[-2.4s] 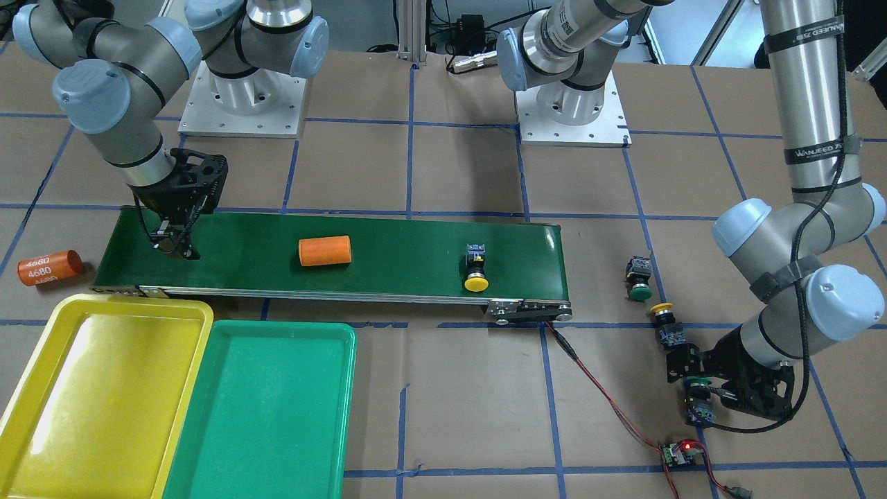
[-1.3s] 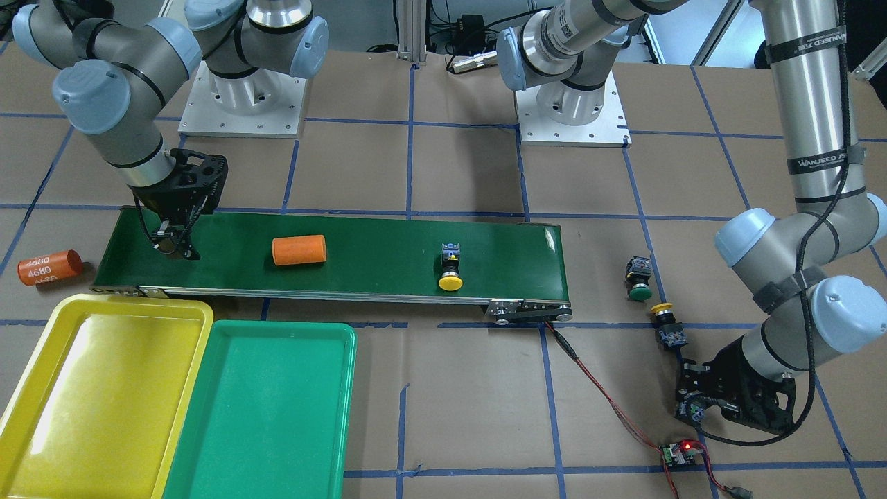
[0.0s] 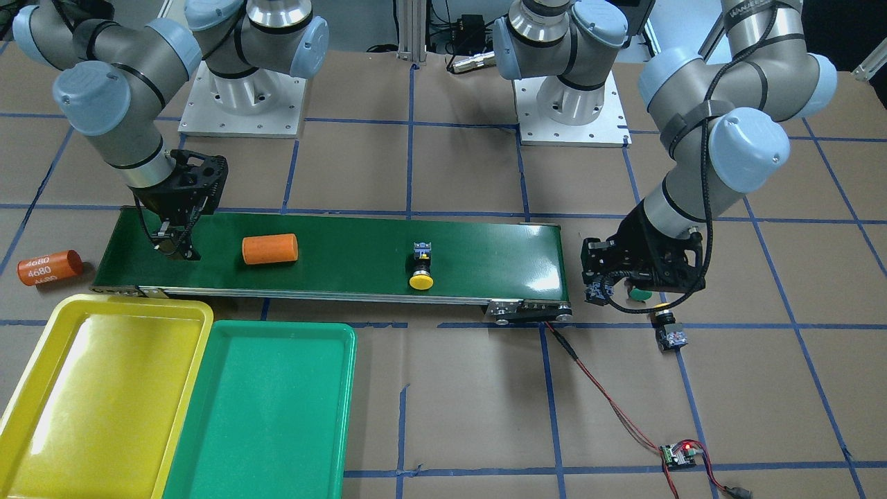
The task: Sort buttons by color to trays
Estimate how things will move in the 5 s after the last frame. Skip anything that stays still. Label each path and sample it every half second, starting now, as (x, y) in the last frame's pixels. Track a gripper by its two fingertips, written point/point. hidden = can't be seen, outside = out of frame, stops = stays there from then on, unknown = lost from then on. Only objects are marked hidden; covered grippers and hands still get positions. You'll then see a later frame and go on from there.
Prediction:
plain orange cylinder: (270, 249) (258, 249) (246, 249) (234, 248) (228, 246) (223, 243) (220, 241) (215, 242) (211, 242) (202, 241) (185, 237)
yellow push button: (421, 268) (409, 267) (397, 267) (385, 266) (372, 265) (360, 264) (349, 263) (337, 263) (325, 262) (313, 262) (300, 262)
green push button: (599, 283) (577, 277) (555, 271) (534, 265) (521, 262) (510, 261) (499, 260) (487, 260) (476, 259) (464, 259) (452, 259)
yellow push button: (668, 326) (668, 326) (668, 326) (668, 326) (668, 326) (668, 326) (668, 326) (666, 326) (664, 327) (659, 323) (650, 311)
robot's left gripper: (606, 281)/(585, 280) (565, 267)/(544, 266) (553, 264)/(533, 263) (566, 258)/(526, 257) (618, 256)/(568, 257) (721, 274)/(673, 281) (717, 299)/(675, 308) (696, 320)/(655, 329) (683, 327)/(644, 335) (672, 332)/(654, 336) (671, 325)/(651, 328)

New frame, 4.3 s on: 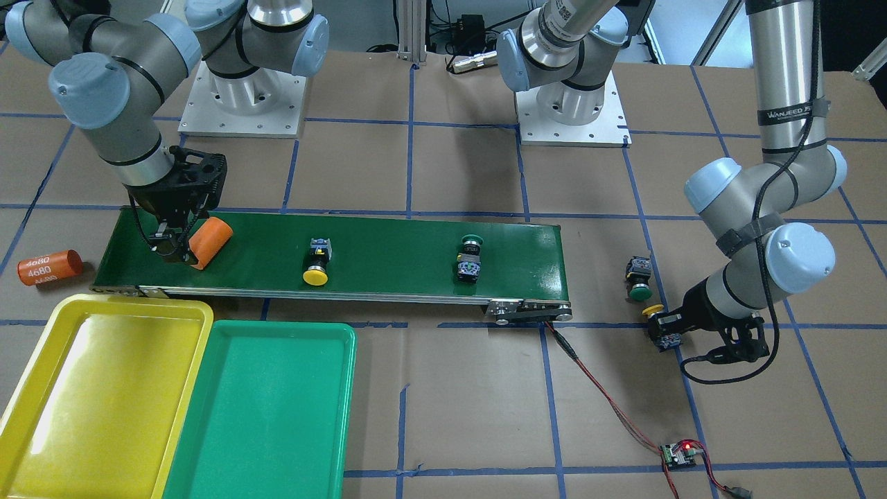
plain orange cylinder: (208, 243) (191, 238) (175, 236) (159, 238) (145, 240) (133, 240) (121, 240) (108, 239) (98, 245) (91, 260) (85, 274)
yellow push button: (317, 262) (305, 262) (293, 262) (280, 261) (268, 261) (255, 261) (243, 261) (230, 260) (220, 259) (214, 259) (208, 259)
green push button: (468, 259) (457, 259) (445, 259) (434, 258) (422, 258) (410, 257) (398, 257) (385, 256) (372, 256) (360, 256) (348, 255)
yellow push button: (663, 327) (653, 316) (632, 302) (586, 284) (555, 272) (549, 269) (544, 266) (533, 264) (521, 263) (509, 263) (496, 262)
robot's left gripper: (675, 331)/(649, 336) (677, 332)/(659, 335) (641, 305)/(619, 305) (593, 282)/(570, 279) (564, 276)/(543, 271) (559, 271)/(539, 266) (559, 270)/(537, 264) (583, 269)/(533, 257) (654, 262)/(601, 255) (686, 252)/(637, 246) (668, 255)/(623, 250)
robot's right gripper: (206, 221)/(195, 263) (206, 221)/(196, 263) (207, 221)/(196, 263) (207, 221)/(196, 263) (211, 221)/(195, 263) (229, 228)/(189, 263) (235, 231)/(185, 252) (239, 238)/(187, 247) (238, 241)/(186, 246) (238, 243)/(186, 249) (241, 244)/(190, 252)

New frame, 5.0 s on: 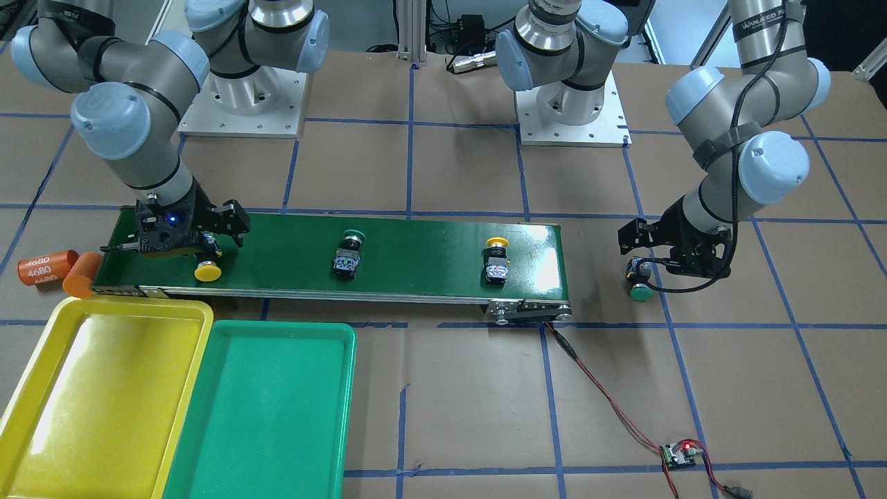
yellow push button: (208, 259) (166, 297) (124, 335) (94, 366) (107, 370) stops
green push button: (348, 255) (335, 254) (323, 253) (310, 252) (297, 252) (285, 252) (272, 251) (260, 251) (249, 251) (240, 253) (230, 254)
yellow push button: (496, 262) (484, 261) (472, 260) (460, 259) (446, 259) (434, 259) (422, 258) (410, 258) (397, 258) (385, 257) (373, 256)
green push button: (639, 279) (639, 279) (639, 279) (643, 278) (656, 273) (612, 277) (567, 281) (547, 280) (539, 277) (527, 276) (514, 274)
robot's left gripper: (668, 255)/(622, 250) (657, 269)/(614, 263) (652, 278)/(615, 273) (645, 279)/(625, 276) (666, 271)/(644, 268) (624, 268)/(600, 266) (569, 277)/(546, 275) (558, 275)/(535, 272) (575, 264)/(527, 258) (626, 225)/(568, 223) (639, 158)/(578, 160)
robot's right gripper: (241, 244)/(191, 252) (223, 254)/(199, 259) (163, 306)/(136, 310) (113, 350)/(83, 356) (145, 319)/(85, 330) (192, 271)/(133, 275) (240, 248)/(185, 249) (255, 242)/(203, 242) (258, 244)/(207, 243) (256, 249)/(217, 249) (245, 255)/(224, 255)

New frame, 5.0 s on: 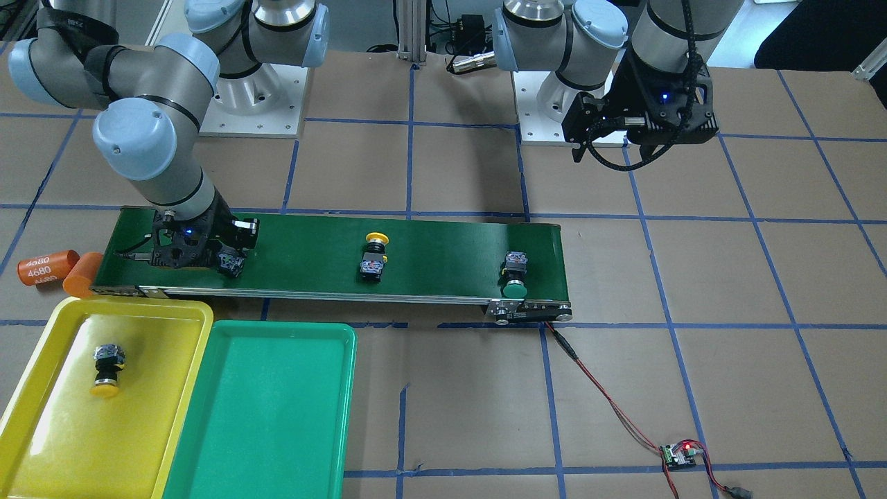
green push button: (230, 254) (234, 311) (239, 368) (240, 380) stops
yellow push button: (373, 256) (361, 256) (349, 255) (337, 255) (324, 254) (311, 254) (299, 254) (287, 254) (275, 254) (263, 256) (247, 268)
green push button: (514, 274) (502, 274) (489, 273) (477, 273) (465, 272) (452, 272) (440, 272) (427, 271) (415, 270) (402, 270) (390, 269)
robot's right gripper: (245, 255)/(224, 255) (218, 311)/(194, 311) (239, 365)/(211, 367) (256, 351)/(196, 356) (248, 291)/(188, 296) (229, 244)/(171, 248) (239, 237)/(186, 238) (250, 243)/(199, 242) (282, 249)/(232, 248) (287, 255)/(243, 254) (268, 260)/(244, 260)

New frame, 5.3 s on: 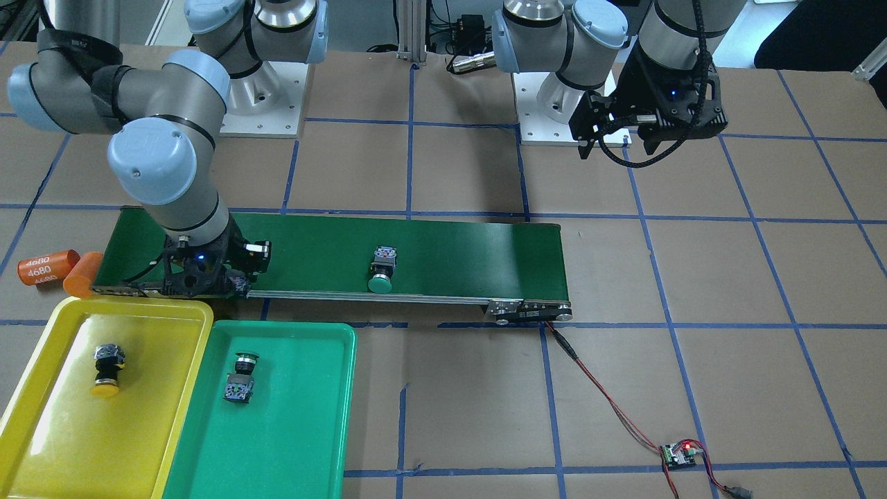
yellow push button: (238, 274) (193, 316) (150, 355) stops
green push button: (383, 269) (370, 269) (357, 269) (344, 268) (331, 268) (317, 268) (304, 267) (295, 266) (288, 267) (281, 267) (275, 283)
robot's right gripper: (253, 279)/(228, 279) (175, 340)/(147, 343) (158, 341)/(120, 347) (180, 265)/(120, 274) (220, 220)/(165, 223) (243, 227)/(189, 230) (254, 231)/(200, 233) (279, 244)/(227, 244) (295, 253)/(245, 252) (298, 257)/(251, 255) (304, 259)/(265, 258)

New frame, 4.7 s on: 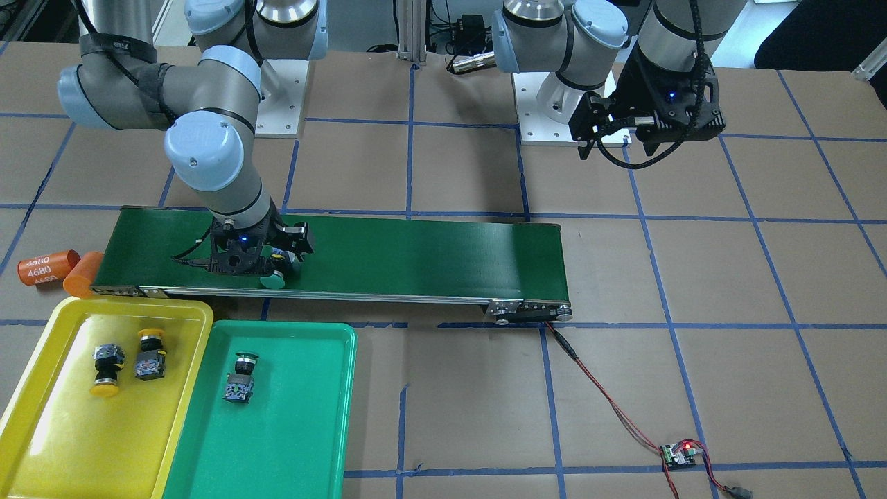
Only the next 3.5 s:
green push button: (277, 268) (273, 295) (268, 323) (276, 347) (295, 368) (304, 377) stops
robot's right gripper: (302, 257)/(256, 256) (295, 262)/(274, 262) (286, 298)/(267, 297) (279, 342)/(251, 341) (284, 331)/(231, 330) (254, 251)/(193, 251) (250, 155)/(180, 152) (285, 142)/(216, 139)

